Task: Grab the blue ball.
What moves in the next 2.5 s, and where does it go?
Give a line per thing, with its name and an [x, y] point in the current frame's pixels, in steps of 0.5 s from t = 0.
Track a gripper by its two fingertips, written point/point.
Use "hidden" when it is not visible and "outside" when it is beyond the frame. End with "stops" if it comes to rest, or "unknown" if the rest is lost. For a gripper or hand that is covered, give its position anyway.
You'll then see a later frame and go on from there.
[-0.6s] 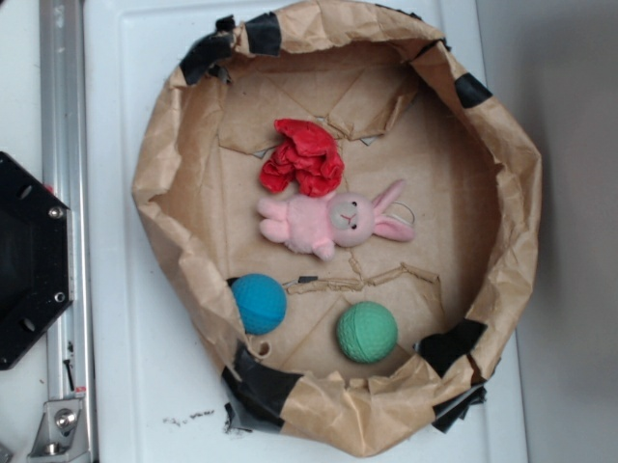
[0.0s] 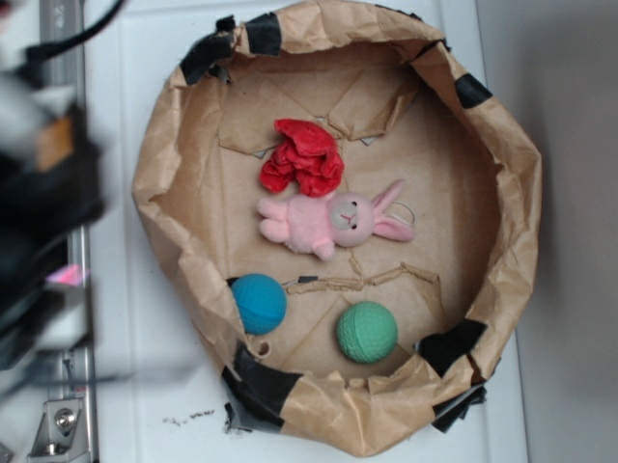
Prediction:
blue ball: [257, 304] [257, 304] [257, 308] [256, 310] [252, 306] [246, 274]
black robot gripper: [68, 333]/[63, 260] [256, 234]/[226, 161] [274, 285]/[234, 219] [285, 324]/[241, 268] [273, 316]/[237, 280] [267, 287]/[230, 246]

